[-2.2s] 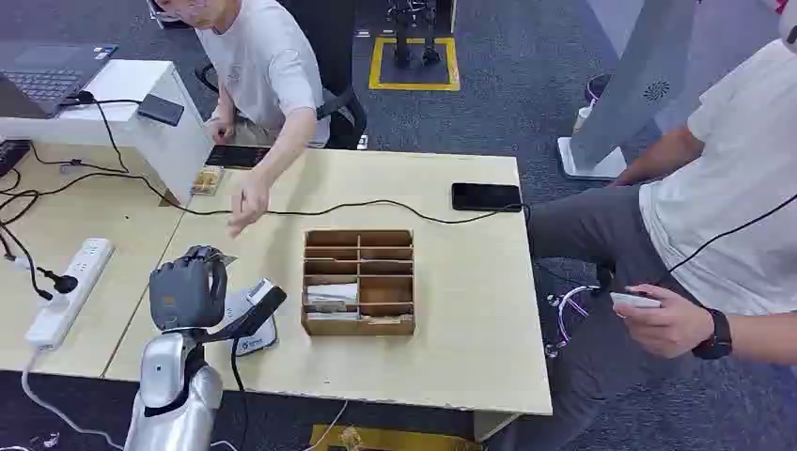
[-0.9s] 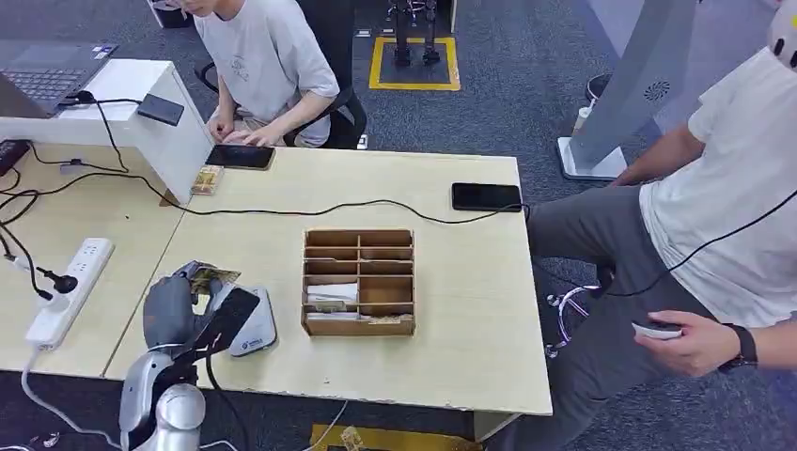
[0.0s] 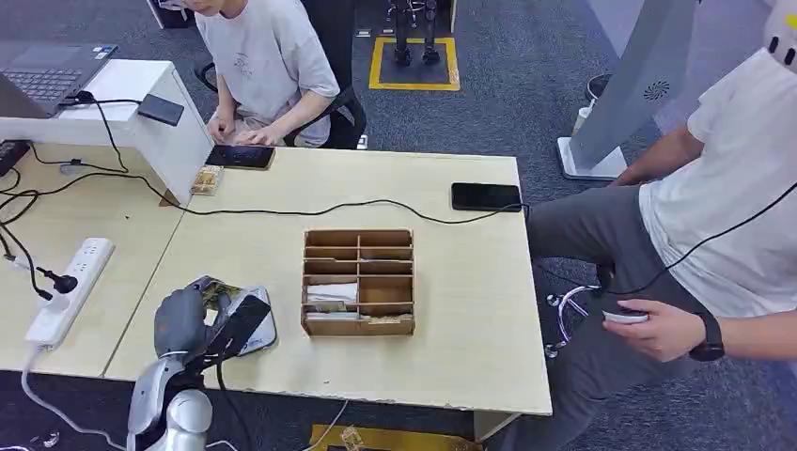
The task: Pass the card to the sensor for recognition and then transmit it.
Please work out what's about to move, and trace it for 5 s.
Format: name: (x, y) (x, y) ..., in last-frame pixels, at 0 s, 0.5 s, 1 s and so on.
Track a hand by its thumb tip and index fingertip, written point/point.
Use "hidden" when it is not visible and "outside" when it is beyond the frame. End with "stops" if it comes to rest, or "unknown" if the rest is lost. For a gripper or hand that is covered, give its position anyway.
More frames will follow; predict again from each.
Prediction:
gold patterned card: (220, 294) (228, 299) (236, 303) (244, 305) (251, 304) (264, 303) (245, 276) (240, 242) (241, 208) (246, 188) (250, 162)
robot hand: (224, 298)/(213, 287) (233, 304)/(224, 292) (242, 310)/(236, 298) (249, 311)/(245, 299) (256, 307)/(252, 297) (264, 306)/(258, 296) (238, 279)/(229, 268) (235, 247)/(225, 235) (240, 216)/(229, 203) (245, 198)/(231, 174) (245, 202)/(226, 157)
right hand of person across the table: (247, 133)/(234, 140) (249, 133)/(237, 140) (251, 132)/(240, 141) (248, 132)/(235, 143) (242, 133)/(225, 146) (241, 133)/(223, 144) (252, 134)/(242, 144) (256, 151)/(255, 164) (258, 172)/(265, 188) (262, 184)/(269, 200) (264, 159)/(265, 169)
operator's hand with wristwatch: (619, 303)/(604, 324) (605, 305)/(590, 325) (592, 308)/(577, 327) (588, 307)/(572, 325) (590, 303)/(574, 321) (609, 287)/(586, 304) (612, 254)/(590, 270) (603, 230)/(576, 243) (592, 209)/(559, 219) (593, 202)/(556, 211) (654, 207)/(613, 212)

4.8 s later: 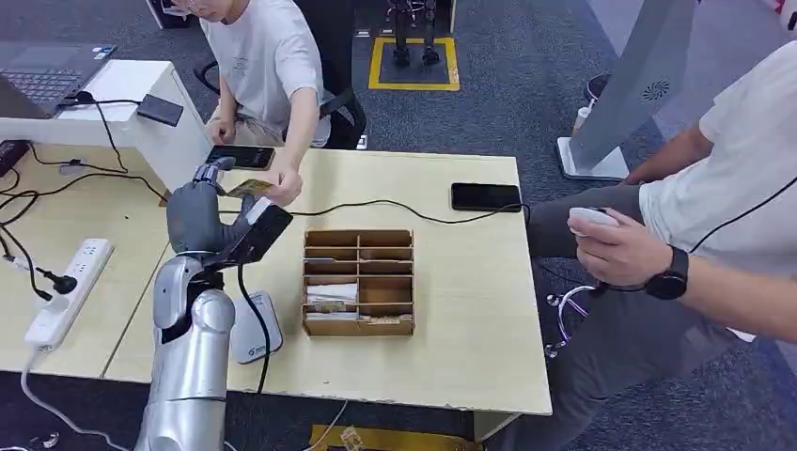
gold patterned card: (252, 188) (248, 122) (229, 126) (222, 131) (222, 136) (224, 135) (228, 128) (231, 121) (208, 169) (205, 177) (204, 180)
robot hand: (248, 199)/(230, 161) (242, 207)/(220, 151) (333, 309)/(325, 223) (346, 310)/(349, 230) (339, 300)/(339, 223) (324, 299)/(323, 222) (317, 295)/(314, 219) (310, 292)/(305, 217) (307, 289)/(301, 215) (313, 287)/(307, 213) (318, 287)/(312, 212)
left hand of person across the table: (232, 130)/(223, 141) (232, 125)/(223, 138) (230, 126)/(227, 137) (228, 127)/(219, 135) (227, 131)/(218, 138) (228, 130)/(218, 137) (229, 121)/(220, 134) (231, 113)/(222, 131) (216, 151)/(200, 168) (212, 160)/(196, 179) (221, 158)/(208, 175)
right hand of person across the table: (265, 184)/(267, 196) (261, 122)/(264, 130) (233, 120)/(233, 128) (268, 141)/(265, 157) (247, 140)/(259, 159) (248, 143)/(259, 164) stops
operator's hand with wristwatch: (605, 209)/(569, 222) (726, 204)/(679, 198) (697, 189)/(656, 183) (665, 197)/(625, 194) (650, 214)/(609, 216) (645, 219)/(601, 222) (641, 221)/(598, 224) (638, 223)/(595, 227) (631, 223)/(589, 225) (622, 223)/(581, 225) (615, 222)/(574, 223)

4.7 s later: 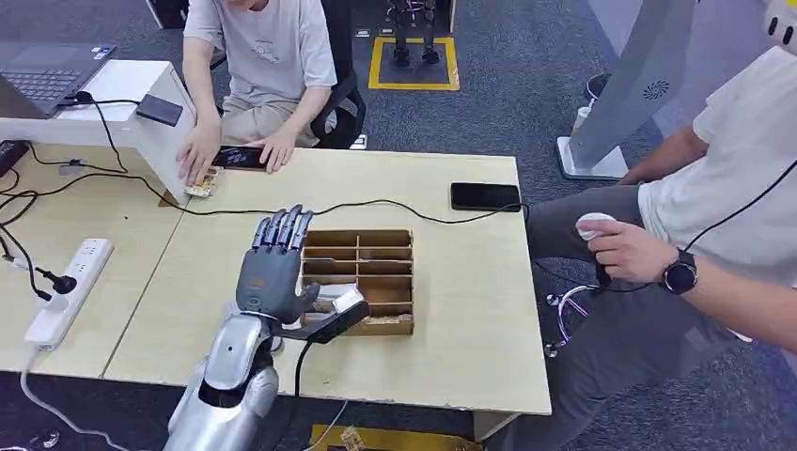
robot hand: (315, 287)/(309, 212) (320, 287)/(315, 213) (325, 288)/(320, 214) (329, 289)/(325, 214) (330, 286)/(326, 212) (331, 286)/(327, 213) (331, 286)/(327, 213) (328, 276)/(325, 243) (325, 269)/(323, 253) (301, 237)/(297, 221) (271, 198)/(265, 182)
left hand of person across the table: (210, 163)/(194, 183) (227, 154)/(217, 170) (244, 145)/(241, 157) (256, 136)/(256, 145) (247, 127)/(243, 136) (241, 130)/(233, 140) stops
right hand of person across the table: (249, 145)/(261, 162) (252, 145)/(262, 160) (254, 145)/(263, 158) (253, 141)/(259, 153) (235, 124)/(231, 134) (223, 129)/(217, 142) (226, 139)/(221, 155) (228, 140)/(222, 156) (226, 135)/(218, 147) (242, 134)/(237, 147) (262, 136)/(262, 150)
operator's hand with wristwatch: (619, 223)/(578, 224) (612, 221)/(572, 222) (606, 219)/(565, 221) (599, 218)/(559, 220) (592, 221)/(553, 223) (588, 220)/(549, 222) (588, 223)/(549, 226) (589, 228)/(551, 234) (617, 209)/(578, 214) (619, 197)/(577, 202) (612, 187)/(568, 195)

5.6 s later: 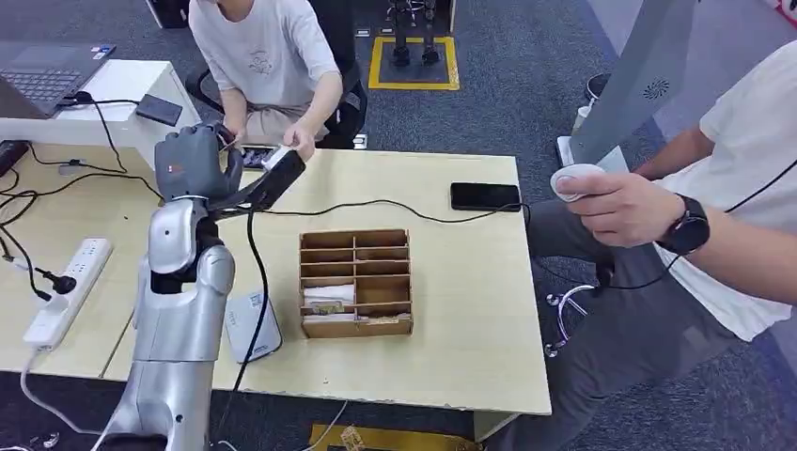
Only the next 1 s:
thin card: (229, 145) (230, 145) (257, 155)
robot hand: (234, 151)/(227, 135) (232, 151)/(227, 136) (227, 160)/(194, 108)
right hand of person across the table: (286, 137)/(291, 154) (247, 139)/(249, 151) (261, 150)/(262, 163)
operator's hand with wristwatch: (604, 176)/(558, 186) (616, 180)/(569, 188) (649, 286)/(642, 313)

